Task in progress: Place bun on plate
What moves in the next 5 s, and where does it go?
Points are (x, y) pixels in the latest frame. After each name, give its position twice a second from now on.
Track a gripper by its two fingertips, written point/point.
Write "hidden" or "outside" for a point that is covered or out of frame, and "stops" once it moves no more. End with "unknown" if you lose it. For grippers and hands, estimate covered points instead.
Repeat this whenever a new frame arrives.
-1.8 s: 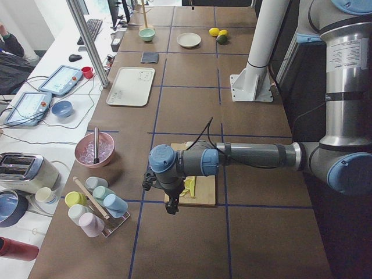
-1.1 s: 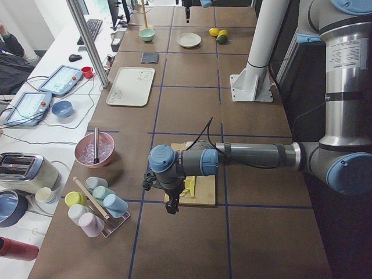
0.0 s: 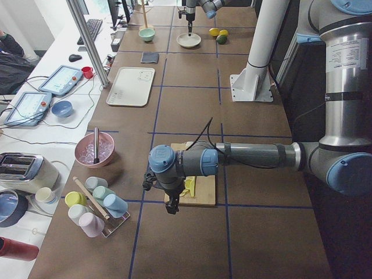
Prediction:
cream round plate: (189, 40) (186, 49) (183, 58) (180, 67) (181, 75) (182, 83) stops
robot's left gripper: (177, 210)/(183, 190) (177, 210)/(183, 190) (177, 210)/(183, 190) (177, 209)/(184, 189) (177, 209)/(184, 189) (177, 209)/(184, 189) (177, 209)/(183, 189) (175, 207)/(182, 187) (173, 205)/(180, 186) (165, 201)/(174, 183) (155, 189)/(166, 171)
robot's right gripper: (190, 35)/(190, 32) (188, 35)/(188, 35) (180, 43)/(180, 43) (180, 61)/(180, 60) (183, 75)/(183, 75) (184, 79)/(184, 77) (180, 68)/(182, 63) (178, 48)/(177, 41) (177, 24)/(175, 18) (181, 7)/(179, 2) (190, 2)/outside

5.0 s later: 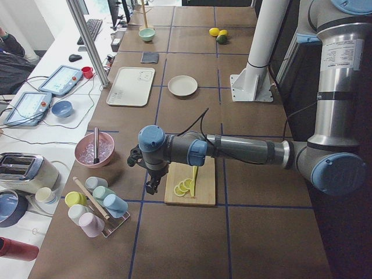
small white bun: hidden (191, 146) (191, 146) (191, 146) (191, 146) (190, 137) (188, 124) (184, 102) (184, 90) (184, 83) (184, 84)
robot's left gripper: (155, 189)/(166, 171) (160, 169)/(168, 151) (171, 158)/(175, 143) (185, 154)/(188, 140) (190, 153)/(193, 142) (191, 147)/(192, 143) (189, 128)/(190, 125) (185, 99)/(185, 96) (183, 85)/(183, 83) (185, 88)/(185, 84) (185, 88)/(185, 79)

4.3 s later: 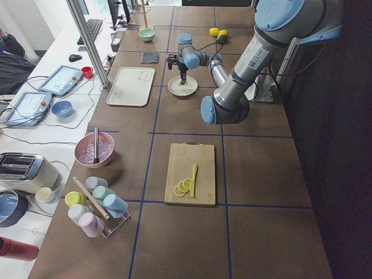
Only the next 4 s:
robot's left gripper: (184, 87)/(184, 84) (186, 88)/(185, 81) (184, 87)/(184, 78) (176, 107)/(181, 96) (156, 149)/(166, 135) (163, 198)/(169, 178) (167, 210)/(171, 189) stops

